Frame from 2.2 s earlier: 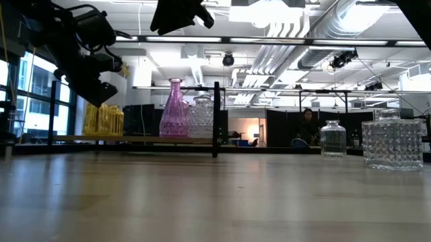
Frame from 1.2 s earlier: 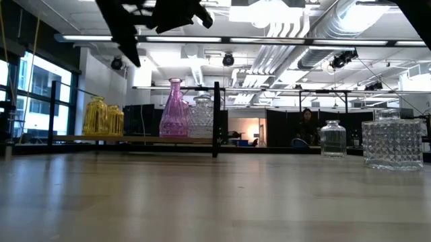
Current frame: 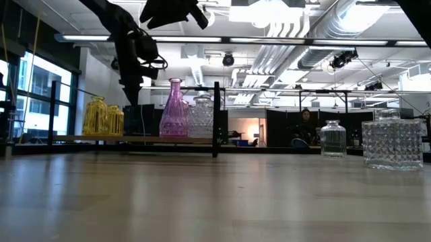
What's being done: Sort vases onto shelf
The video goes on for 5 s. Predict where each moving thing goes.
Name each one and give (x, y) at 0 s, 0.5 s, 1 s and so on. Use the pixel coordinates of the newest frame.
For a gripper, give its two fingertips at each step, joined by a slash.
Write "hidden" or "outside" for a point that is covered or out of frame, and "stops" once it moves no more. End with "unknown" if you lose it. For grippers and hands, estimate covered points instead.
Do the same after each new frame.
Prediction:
robot's left gripper: (135, 108)/(135, 108) (129, 118)/(129, 118) (124, 118)/(124, 118) (121, 118)/(121, 118) (129, 104)/(129, 104) (134, 41)/(134, 41) (114, 10)/(114, 10) (116, 13)/(116, 13) (108, 19)/(108, 19) (107, 20)/(107, 20) (110, 21)/(110, 21)
robot's right gripper: (141, 21)/(147, 26) (139, 17)/(144, 22) (137, 14)/(143, 20) (137, 14)/(142, 19) (135, 13)/(141, 18) (170, 6)/(174, 11) (269, 21)/(271, 27) (344, 12)/(352, 16) (346, 71)/(353, 70) (365, 16)/(375, 22) outside

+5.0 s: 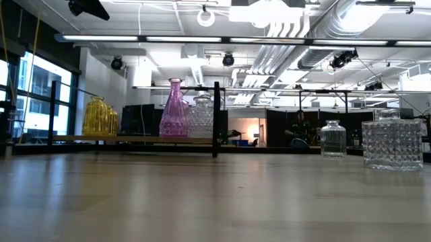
yellow diamond-patterned vase: hidden hidden hidden hidden hidden hidden hidden (182, 127) (167, 123) (165, 128) (163, 127)
robot's left gripper: (110, 20)/(110, 20) (113, 24)/(113, 24) (113, 24)/(113, 24) (111, 26)/(111, 26) (111, 26)/(111, 26) (111, 26)/(111, 26) (111, 26)/(111, 26) (92, 29)/(92, 29) (94, 59)/(94, 59) (117, 87)/(117, 87) (131, 126)/(131, 126)
robot's right gripper: outside outside outside outside outside outside (335, 107)/(338, 110) (187, 105)/(188, 107) (173, 97)/(174, 99) (169, 104)/(171, 106) (168, 103)/(170, 105)

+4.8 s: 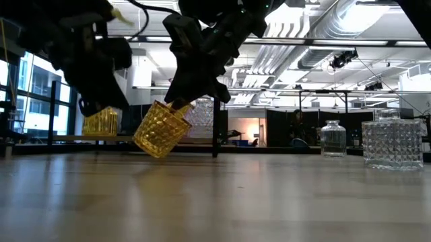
yellow diamond-patterned vase: (164, 126) (163, 127) (164, 128) (166, 130) (168, 131) (164, 129) (162, 126) (172, 129) (175, 125) (191, 117) (198, 120)
robot's left gripper: (127, 108)/(127, 108) (135, 136)/(135, 136) (148, 109)/(148, 109) (142, 128)/(141, 126) (142, 141)/(142, 139) (136, 139)/(135, 137) (130, 142)/(129, 140) (136, 136)/(136, 134) (150, 132)/(150, 131) (169, 133)/(169, 131) (176, 126)/(176, 124)
robot's right gripper: (168, 103)/(170, 105) (168, 102)/(170, 105) (169, 104)/(171, 106) (172, 105)/(174, 107) (167, 98)/(171, 104) (161, 92)/(168, 102) (158, 90)/(165, 101) (170, 99)/(179, 109) (162, 85)/(171, 96) (182, 96)/(192, 106) (198, 91)/(207, 98)

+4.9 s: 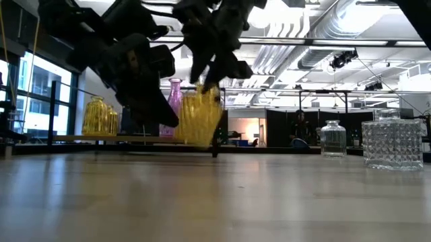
yellow diamond-patterned vase: (199, 116) (195, 134) (195, 134) (195, 134) (195, 134) (188, 134) (166, 134) (145, 134) (123, 128) (101, 120) (86, 116)
robot's left gripper: (176, 126)/(176, 124) (170, 131)/(169, 129) (162, 82)/(158, 81) (182, 97)/(168, 92) (191, 90)/(176, 84) (197, 110)/(184, 105) (182, 123)/(173, 121) (152, 118)/(150, 117) (108, 100)/(106, 99) (95, 97)/(95, 96) (87, 98)/(87, 98)
robot's right gripper: (193, 84)/(201, 92) (199, 103)/(208, 110) (230, 96)/(236, 102) (288, 98)/(293, 98) (319, 77)/(328, 77) (356, 59)/(373, 60) (354, 58)/(371, 59) (358, 59)/(372, 59) (350, 59)/(365, 59) (346, 59)/(361, 59) (341, 58)/(356, 60)

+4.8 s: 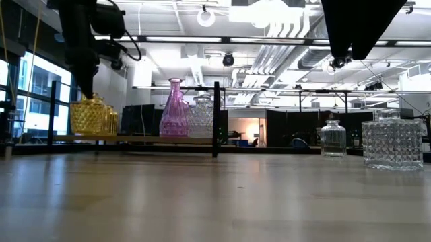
robot's left gripper: (90, 98)/(90, 98) (84, 99)/(85, 99) (84, 99)/(85, 99) (83, 99)/(84, 99) (84, 98)/(85, 99) (84, 95)/(84, 96) (92, 63)/(94, 62) (104, 11)/(104, 4) outside outside outside
robot's right gripper: (341, 58)/(357, 60) (341, 58)/(357, 60) (340, 59)/(355, 60) (339, 59)/(354, 60) (339, 59)/(354, 60) (337, 59)/(353, 60) (312, 63)/(327, 65) (248, 56)/(256, 58) (254, 74)/(260, 74) (278, 96)/(285, 96) (302, 114)/(309, 113)

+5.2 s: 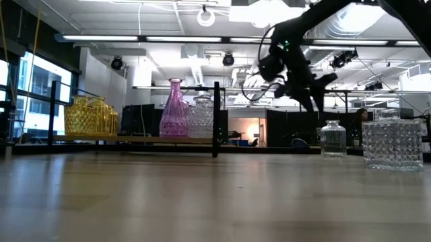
small clear ribbed vase: (333, 139) (333, 139) (337, 139) (339, 139) (339, 139) (339, 139) (339, 139) (336, 139) (336, 138) (329, 136) (254, 130)
robot's right gripper: (314, 115)/(321, 113) (322, 113)/(331, 111) (325, 126)/(333, 124) (323, 125)/(331, 124) (323, 121)/(331, 119) (327, 118)/(335, 117) (327, 123)/(335, 121) (326, 132)/(334, 130) (322, 132)/(323, 132) (324, 126)/(324, 126) (224, 88)/(224, 88)

